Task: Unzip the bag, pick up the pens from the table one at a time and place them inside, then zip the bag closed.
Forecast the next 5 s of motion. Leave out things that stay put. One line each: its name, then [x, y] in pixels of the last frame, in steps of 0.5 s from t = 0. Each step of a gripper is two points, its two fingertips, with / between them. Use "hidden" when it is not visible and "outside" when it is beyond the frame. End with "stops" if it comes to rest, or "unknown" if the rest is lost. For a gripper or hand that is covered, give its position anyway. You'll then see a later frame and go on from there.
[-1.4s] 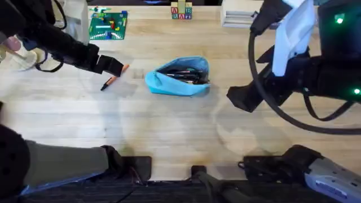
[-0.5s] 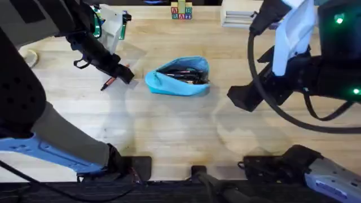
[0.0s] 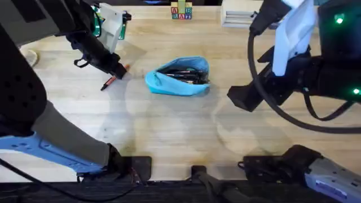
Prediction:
orange pen with black tip: [115, 77] [115, 64] [114, 51] [133, 41] [169, 50] [184, 63] [183, 70] [181, 77] stops
robot's left gripper: [116, 74]/[122, 76] [119, 74]/[119, 74] [117, 50]/[117, 50] [141, 29]/[141, 29] [187, 47]/[187, 47] [191, 64]/[191, 64] [186, 70]/[186, 70] [177, 64]/[191, 81] [177, 57]/[192, 75] [167, 31]/[189, 55] [132, 29]/[163, 58]
robot's right gripper: [232, 84]/[258, 59] [232, 84]/[258, 59] [245, 80]/[277, 52] [247, 86]/[278, 57] [248, 88]/[278, 60] [248, 88]/[278, 60] [248, 88]/[278, 60] [248, 88]/[278, 60] [248, 88]/[278, 60] [247, 85]/[278, 57] [247, 85]/[278, 57]

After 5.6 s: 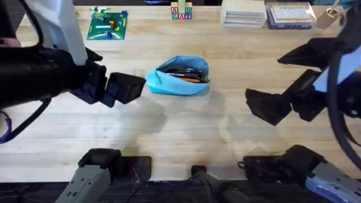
robot's left gripper: [103, 58]/[138, 76] [101, 57]/[135, 73] [91, 52]/[125, 68] [86, 49]/[115, 63] [76, 54]/[101, 65] [78, 52]/[102, 63] stops
robot's right gripper: [248, 87]/[278, 59] [247, 86]/[279, 61] [228, 89]/[255, 69] [193, 94]/[218, 75] [159, 99]/[188, 86] [147, 92]/[176, 85] [147, 91]/[177, 84] [141, 97]/[172, 87] [138, 98]/[169, 89] [138, 96]/[168, 88] [137, 93]/[167, 85]

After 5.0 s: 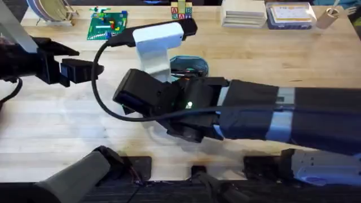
robot's left gripper: [78, 52]/[102, 63] [78, 52]/[102, 63] [78, 52]/[102, 63] [78, 52]/[102, 63] [78, 52]/[102, 63] [78, 52]/[102, 63] [78, 52]/[102, 63] [78, 52]/[102, 63] [79, 54]/[103, 64] [79, 54]/[103, 64] [93, 62]/[110, 71]
robot's right gripper: [137, 93]/[167, 85] [138, 88]/[167, 81] [139, 85]/[167, 80] [142, 78]/[169, 74] [145, 77]/[168, 74] [149, 77]/[164, 75] [155, 76]/[158, 75] [157, 76]/[157, 76] [157, 75]/[157, 75] [154, 68]/[154, 68] [155, 69]/[155, 69]

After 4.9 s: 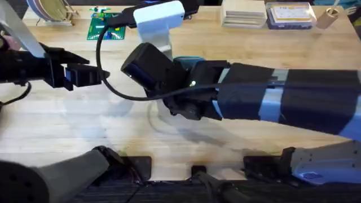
robot's left gripper: [89, 61]/[108, 70] [103, 63]/[115, 74] [107, 61]/[116, 71] [111, 54]/[121, 71] [129, 49]/[137, 71] [144, 56]/[148, 76] [149, 58]/[153, 77] [150, 60]/[153, 75] [152, 67]/[152, 67] stops
robot's right gripper: [155, 69]/[155, 69] [155, 69]/[155, 69] [155, 69]/[155, 69] [155, 69]/[155, 69] [155, 69]/[155, 69] [155, 69]/[155, 69] [155, 69]/[155, 69] [155, 69]/[155, 69] [155, 69]/[155, 69] [168, 65]/[168, 65] [177, 64]/[177, 64]

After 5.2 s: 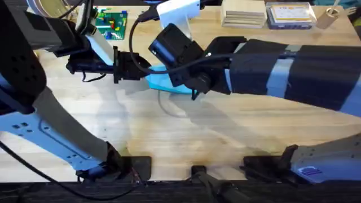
robot's right gripper: [183, 66]/[184, 66] [195, 65]/[195, 65] [210, 65]/[210, 65] [231, 69]/[231, 69] [232, 72]/[232, 72] [229, 68]/[229, 68] [229, 70]/[259, 70] [228, 65]/[259, 68] [221, 64]/[246, 72] [217, 62]/[232, 74] [211, 64]/[225, 76]

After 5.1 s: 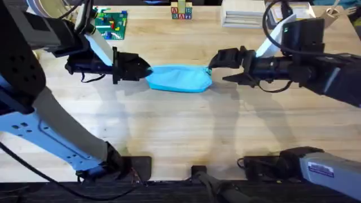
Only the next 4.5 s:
robot's right gripper: [211, 65]/[224, 76] [205, 66]/[216, 76] [201, 61]/[210, 72] [200, 61]/[206, 73] [202, 55]/[207, 67] [204, 52]/[207, 66] [216, 42]/[215, 55] [224, 48]/[224, 61] [223, 62]/[227, 75] [223, 82]/[236, 91]

